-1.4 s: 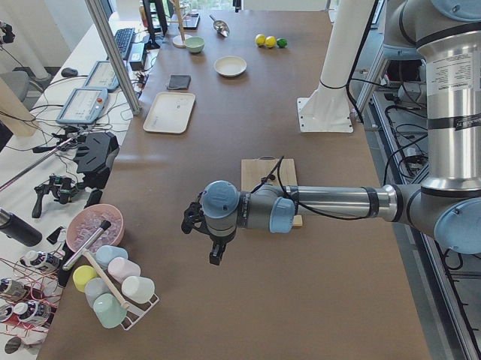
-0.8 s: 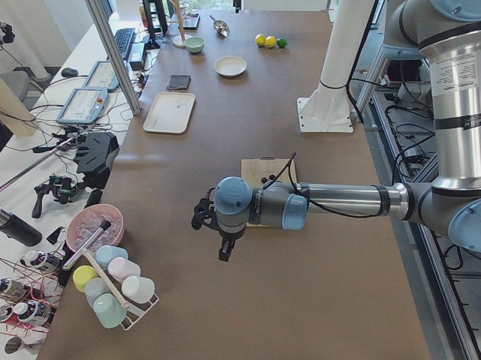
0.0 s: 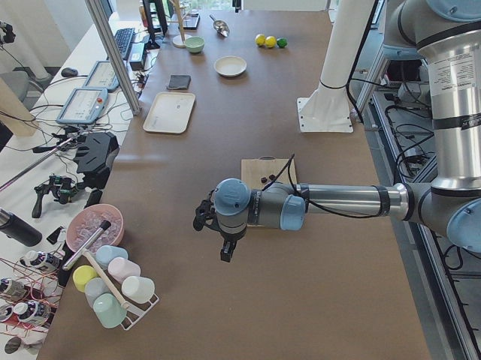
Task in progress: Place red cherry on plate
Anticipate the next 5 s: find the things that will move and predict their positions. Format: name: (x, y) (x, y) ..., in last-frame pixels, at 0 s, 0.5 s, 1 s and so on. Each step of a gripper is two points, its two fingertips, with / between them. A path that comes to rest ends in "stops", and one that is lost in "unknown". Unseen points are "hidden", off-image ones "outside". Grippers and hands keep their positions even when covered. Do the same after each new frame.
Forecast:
robot's left gripper: (229, 255)/(238, 230) (227, 253)/(236, 228) (227, 257)/(237, 233) (222, 259)/(232, 235) (219, 256)/(230, 232) stops
robot's right gripper: (237, 15)/(234, 9) (239, 16)/(236, 11) (241, 17)/(238, 12) (242, 18)/(239, 14) (242, 18)/(238, 15) (241, 20)/(238, 16) (238, 22)/(235, 18) (231, 33)/(229, 28) (229, 56)/(228, 51) (230, 61)/(230, 59) (227, 59)/(226, 58)

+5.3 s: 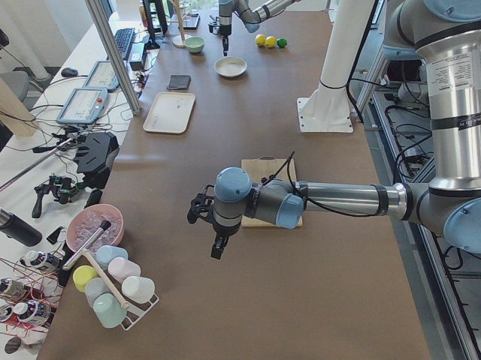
cream round plate: (231, 67) (230, 67) (230, 67) (231, 70) (233, 80) (236, 89) (240, 99) (244, 107) stops
robot's left gripper: (218, 254)/(228, 230) (218, 254)/(228, 230) (218, 254)/(228, 230) (220, 255)/(229, 230) (225, 226)/(229, 203) (240, 189)/(239, 170) (256, 180)/(253, 164) (260, 185)/(257, 171) (262, 185)/(259, 173) (264, 185)/(263, 175) (264, 184)/(263, 177)
robot's right gripper: (226, 58)/(226, 56) (228, 60)/(227, 58) (229, 62)/(228, 60) (229, 62)/(229, 61) (229, 66)/(229, 65) (236, 79)/(236, 79) (243, 93)/(243, 93) (246, 98)/(246, 98) (246, 99)/(246, 98) (243, 97)/(244, 92) (242, 96)/(244, 91)

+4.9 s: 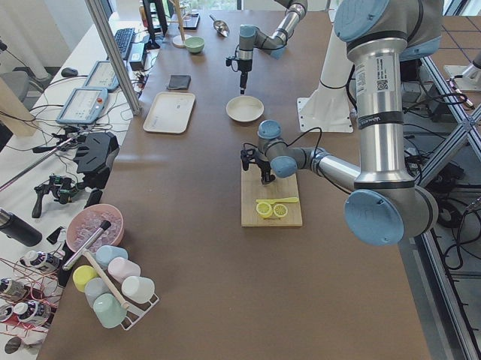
pair of dark red cherries: (268, 178) (266, 171) (262, 157) (252, 130) (244, 109) (244, 113) stops
robot's left gripper: (264, 185)/(263, 177) (264, 181)/(263, 178) (256, 158)/(255, 155) (244, 119)/(243, 116) (240, 111)/(240, 109) (241, 114)/(239, 105) (228, 142)/(232, 128) (198, 200)/(209, 183) (210, 249)/(220, 224) (217, 252)/(225, 225) (213, 260)/(222, 233)
robot's right gripper: (242, 96)/(244, 91) (242, 95)/(244, 90) (236, 88)/(238, 83) (231, 72)/(233, 68) (233, 59)/(233, 54) (233, 53)/(234, 49) (230, 43)/(230, 38) (228, 31)/(227, 26) (228, 26)/(226, 21) (227, 24)/(226, 18) (226, 20)/(225, 15)

